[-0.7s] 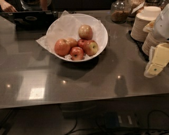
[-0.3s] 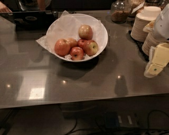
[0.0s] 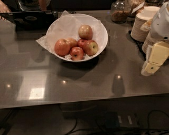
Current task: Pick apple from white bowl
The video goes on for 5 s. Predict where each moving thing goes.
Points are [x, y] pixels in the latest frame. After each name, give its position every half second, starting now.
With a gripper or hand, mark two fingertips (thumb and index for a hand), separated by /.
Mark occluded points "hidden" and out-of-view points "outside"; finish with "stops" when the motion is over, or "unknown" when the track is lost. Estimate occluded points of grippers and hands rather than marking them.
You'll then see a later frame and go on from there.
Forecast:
robot gripper: [145, 74]/[141, 28] [127, 66]/[122, 24] [115, 62]/[110, 22] [107, 60]/[103, 22] [99, 57]/[94, 21] [91, 55]/[86, 20] [87, 54]/[82, 21] [82, 54]/[77, 22] [76, 52]/[71, 25] [72, 49]/[68, 29] [69, 49]/[65, 30]
human hand on the left: [11, 12]/[8, 14] [22, 11]/[18, 12] [27, 10]/[23, 11] [28, 8]/[26, 10] [21, 9]/[18, 11] [8, 11]/[5, 11] outside outside [42, 7]/[40, 9] [44, 6]/[42, 8] [42, 6]/[41, 10]
human hand on the right: outside outside outside outside outside [45, 10]/[47, 12] [51, 12]/[53, 14] [55, 11]/[57, 13] [49, 8]/[51, 9] [49, 10]/[52, 12] outside

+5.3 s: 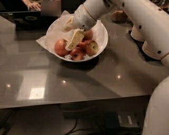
large red apple: [62, 47] [62, 47] [62, 47] [62, 47] [62, 47] [62, 47] [62, 47] [62, 47] [65, 42] [71, 34] [80, 32]
robot gripper: [68, 49]/[63, 30] [64, 51]/[60, 33] [63, 52]/[59, 35] [63, 54]/[58, 37] [63, 55]/[58, 39] [62, 55]/[58, 41] [61, 56]/[58, 41] [61, 55]/[58, 42] [63, 51]/[60, 36] [69, 44]/[65, 28] [78, 42]/[74, 25]
human hand on the left: [41, 7]/[40, 11] [41, 6]/[39, 10] [41, 7]/[39, 10] [40, 7]/[39, 10] [39, 6]/[38, 10] [43, 9]/[40, 11] [36, 7]/[33, 11] [24, 4]/[20, 10] outside outside [28, 9]/[26, 11]
human hand on the right: outside [47, 10]/[52, 11] [46, 10]/[51, 11] [46, 10]/[51, 11] outside [46, 10]/[52, 11] [50, 9]/[54, 10] [54, 7]/[58, 8] [82, 12]/[87, 11] [81, 12]/[85, 12] [66, 11]/[70, 12]

